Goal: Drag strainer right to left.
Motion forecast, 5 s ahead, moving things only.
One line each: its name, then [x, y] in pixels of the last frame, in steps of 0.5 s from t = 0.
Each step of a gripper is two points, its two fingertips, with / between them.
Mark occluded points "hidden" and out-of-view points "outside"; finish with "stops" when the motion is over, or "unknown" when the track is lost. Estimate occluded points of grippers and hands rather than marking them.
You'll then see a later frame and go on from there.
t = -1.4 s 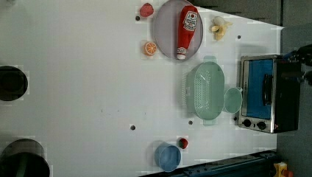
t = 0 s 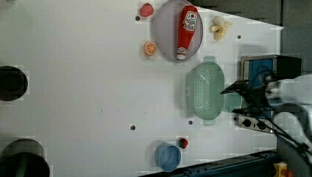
green oval strainer: [206, 91] [206, 91] [206, 91] [201, 90] [187, 92] [179, 94] [164, 96] [156, 91] [146, 87] [133, 89] [123, 92]
black robot gripper: [220, 93]/[233, 111] [206, 83]/[212, 102] [196, 82]/[196, 104] [189, 80]/[191, 104] [175, 82]/[177, 106] [166, 83]/[168, 108] [147, 85]/[147, 108] [139, 77]/[138, 103] [127, 73]/[127, 99] [113, 76]/[112, 102] [101, 81]/[102, 109]

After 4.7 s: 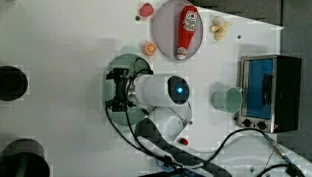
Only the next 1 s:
black robot gripper: [106, 77]/[106, 104] [110, 84]/[114, 112] [136, 89]/[148, 117]

